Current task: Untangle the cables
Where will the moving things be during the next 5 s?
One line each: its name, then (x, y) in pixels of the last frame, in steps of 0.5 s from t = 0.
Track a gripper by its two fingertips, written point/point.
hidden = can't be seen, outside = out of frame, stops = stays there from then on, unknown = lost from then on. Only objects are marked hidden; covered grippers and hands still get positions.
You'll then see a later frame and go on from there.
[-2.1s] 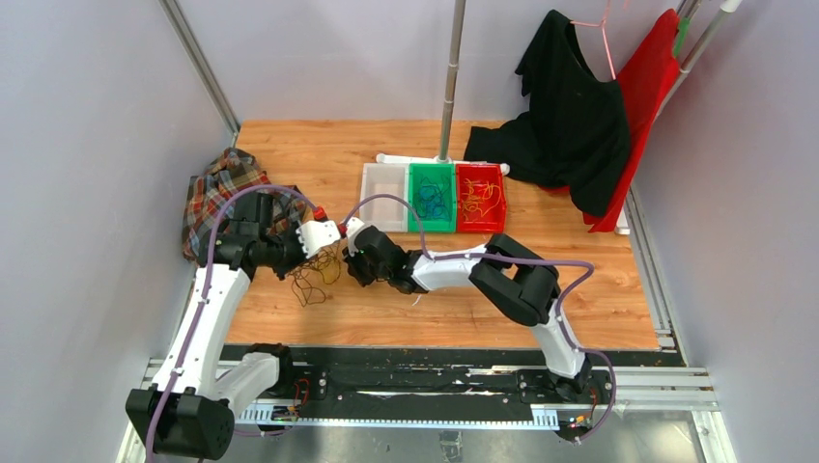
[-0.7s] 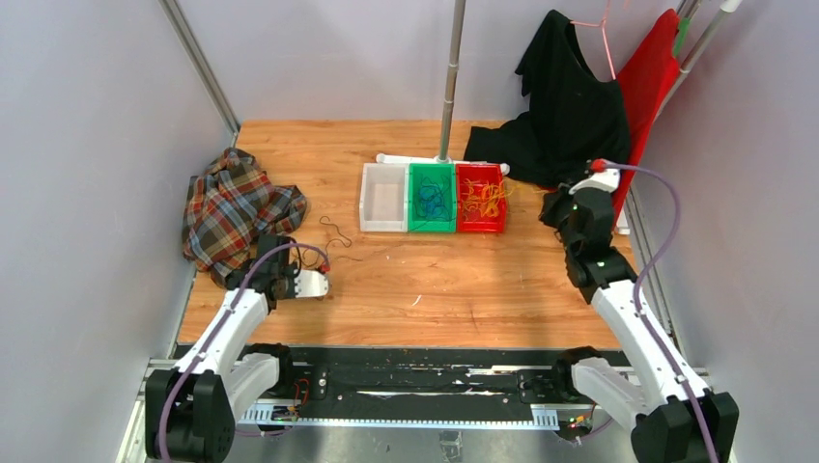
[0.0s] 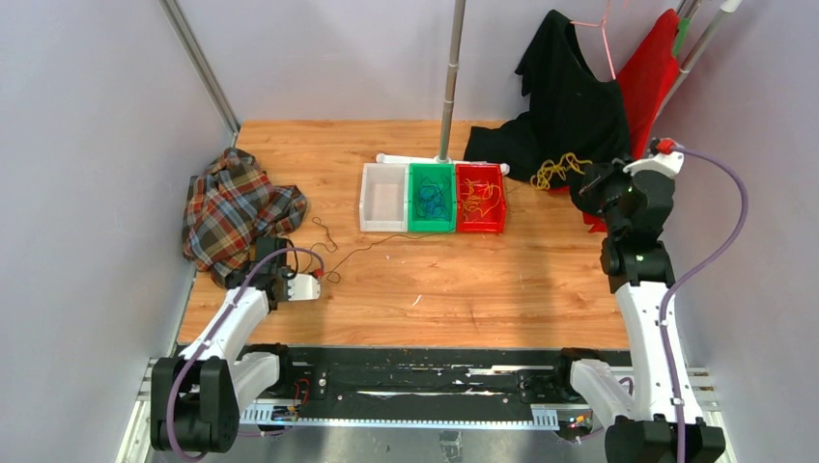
yellow cable: (558, 170) (488, 166) (418, 161) (379, 158) (392, 155) (405, 152) (472, 127) (482, 178) (481, 198) stops
short dark brown cable: (348, 256) (343, 259) (338, 262) (336, 264) (337, 267) (339, 270) (335, 280) (331, 278) (330, 278) (329, 274) (326, 271)
long dark brown cable: (319, 255) (318, 259) (317, 263) (318, 266) (325, 267) (331, 269) (331, 271) (328, 269) (328, 269) (327, 264) (321, 260)
robot's left gripper: (251, 280)/(251, 289) (279, 245)/(286, 285) (339, 207)/(349, 244) (356, 199)/(370, 222) (370, 211)/(371, 212) (360, 238)/(361, 239) (337, 265)/(337, 265) (329, 256)/(329, 257) (331, 254)/(332, 254) (330, 245)/(330, 245) (321, 218)/(321, 219)
robot's right gripper: (589, 165)/(589, 165) (510, 146)/(510, 146) (436, 151)/(437, 151) (387, 154)/(387, 154) (382, 154)/(382, 154) (441, 123)/(441, 123) (505, 112)/(505, 112) (498, 159)/(498, 159) (483, 177)/(484, 177) (471, 167)/(494, 163) (380, 238)/(397, 216)

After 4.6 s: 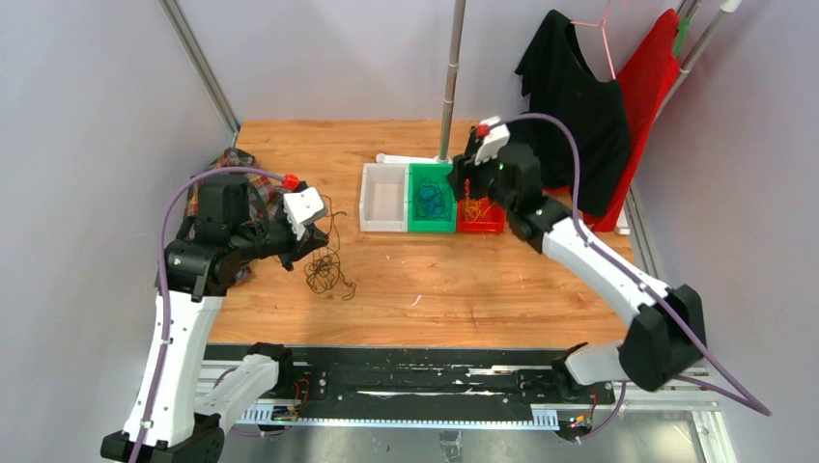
short dark brown cable: (329, 272) (325, 270) (322, 271) (321, 271) (320, 271) (320, 271) (320, 267) (322, 267) (331, 259) (363, 222) (364, 197)
long dark brown cable: (326, 262) (319, 260) (316, 261) (314, 262) (314, 262) (313, 260) (311, 253) (310, 251) (315, 258) (336, 260) (341, 263)
robot's left gripper: (329, 239)/(329, 240) (315, 219)/(316, 219) (281, 247)/(282, 247) (268, 248)/(268, 249) (299, 238)/(299, 238) (304, 231)/(304, 231) (317, 214)/(317, 215) (317, 203)/(317, 203) (306, 218)/(313, 225) (316, 246)/(331, 284) (329, 265)/(341, 299)
robot's right gripper: (446, 177)/(470, 168) (374, 255)/(391, 233) (418, 251)/(444, 236) (419, 248)/(446, 233) (383, 238)/(408, 220) (345, 267)/(365, 242) (331, 281)/(347, 255) (311, 264)/(327, 243) (326, 232)/(326, 231) (359, 185)/(359, 185) (356, 166)/(356, 166)

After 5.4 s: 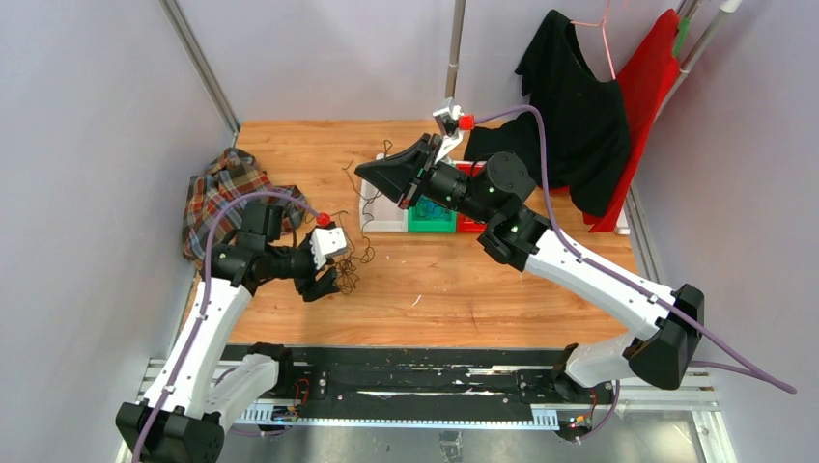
short dark brown cable: (367, 196) (396, 253) (407, 261) (401, 262) (389, 267) (392, 267) (433, 253) (424, 205) (386, 149) (364, 148) (365, 150)
long dark brown cable: (343, 265) (346, 267) (351, 269) (354, 270) (354, 271) (351, 272) (321, 269) (315, 274) stops
robot's left gripper: (334, 263)/(341, 288) (346, 260)/(352, 280) (357, 260)/(360, 279) (358, 260)/(363, 279) (360, 268)/(361, 271) (356, 272)/(356, 272) (311, 269)/(312, 269) (297, 280)/(297, 281) (301, 278)/(301, 278) (300, 285)/(300, 286) (301, 290)/(301, 290)
robot's right gripper: (356, 167)/(356, 167) (416, 201)/(416, 201) (445, 234)/(461, 227) (418, 253)/(438, 239) (395, 272)/(409, 255) (401, 264)/(401, 264) (436, 249)/(436, 248) (464, 217)/(464, 217) (394, 105)/(394, 105) (351, 95)/(351, 95) (351, 98)/(351, 98)

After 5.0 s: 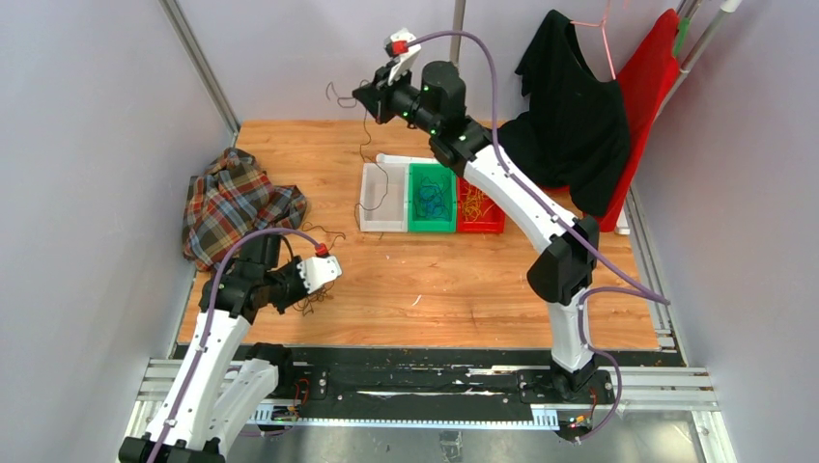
short dark brown cable: (365, 150) (366, 114) (381, 82) (406, 73) (412, 86) (396, 110) (380, 135) (372, 119) (378, 138) (389, 186) (386, 198)
robot's right gripper: (354, 92)/(354, 92) (372, 45)/(372, 45) (402, 3)/(402, 3) outside (397, 20)/(397, 20) (378, 36)/(378, 36) (357, 70)/(357, 69) (353, 43)/(353, 43) (363, 121)/(364, 121) (378, 158)/(378, 158) (378, 174)/(378, 174)

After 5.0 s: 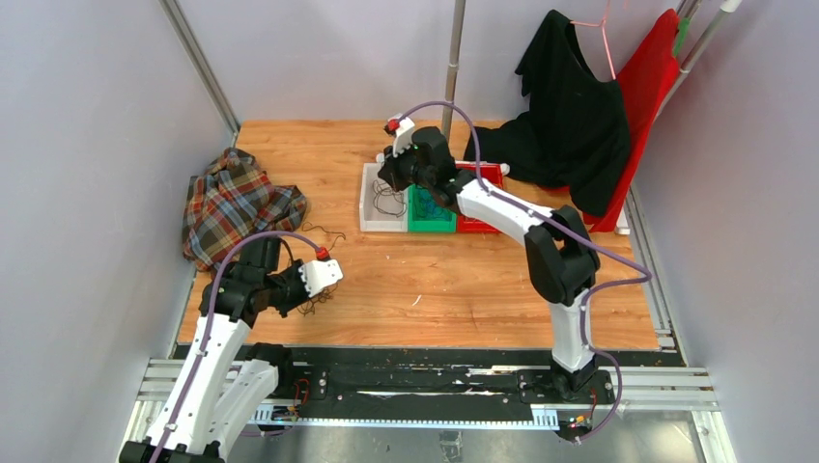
long dark brown cable: (316, 279) (320, 280) (323, 280) (324, 279) (324, 279) (324, 279) (326, 279) (328, 277) (333, 273) (337, 271) (340, 271)
robot's left gripper: (306, 294)/(307, 294) (310, 292)/(310, 292) (313, 283)/(313, 283) (314, 280)/(314, 281) (314, 281)/(314, 281) (315, 280)/(315, 281) (316, 281)/(316, 281) (317, 280)/(318, 281) (322, 256)/(322, 256) stops
robot's right gripper: (378, 175)/(378, 175) (379, 179)/(379, 179) (370, 174)/(383, 165) (368, 178)/(383, 172) (371, 192)/(388, 190) (368, 191)/(382, 192) (365, 189)/(379, 198) (369, 180)/(383, 189) (369, 239)/(382, 227) (330, 249)/(345, 226) (314, 242)/(332, 221)

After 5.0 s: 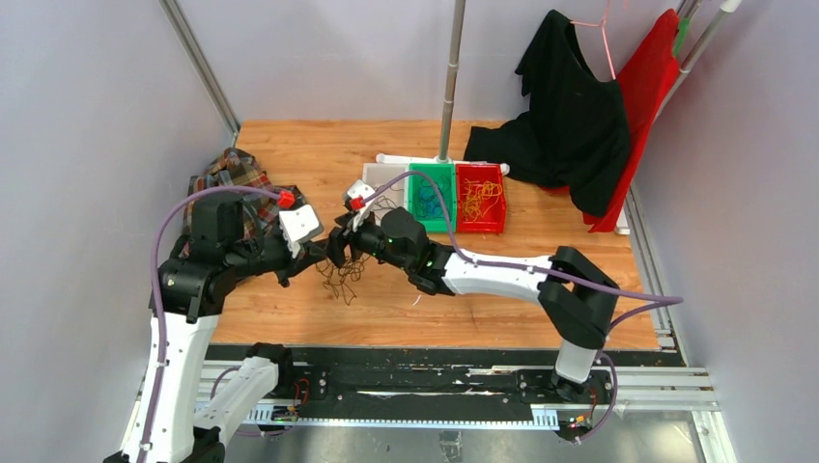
long dark brown cable: (340, 271) (348, 256) (358, 245) (362, 223) (336, 202) (326, 192) (315, 186) (310, 186) (307, 197) (284, 261) (276, 239)
robot's left gripper: (327, 253)/(327, 254) (323, 241)/(323, 241) (308, 209)/(308, 210) (275, 146)/(275, 147) (184, 37)/(185, 37) (171, 22)/(172, 22) outside outside outside outside outside
robot's right gripper: (314, 242)/(333, 222) (351, 263)/(369, 249) (388, 270)/(396, 265) (412, 277)/(413, 277) (426, 279)/(429, 279) (427, 274)/(430, 272) (446, 279)/(447, 279) (470, 274)/(470, 274) (484, 264)/(484, 264) (501, 262)/(502, 262) (532, 227)/(532, 227)

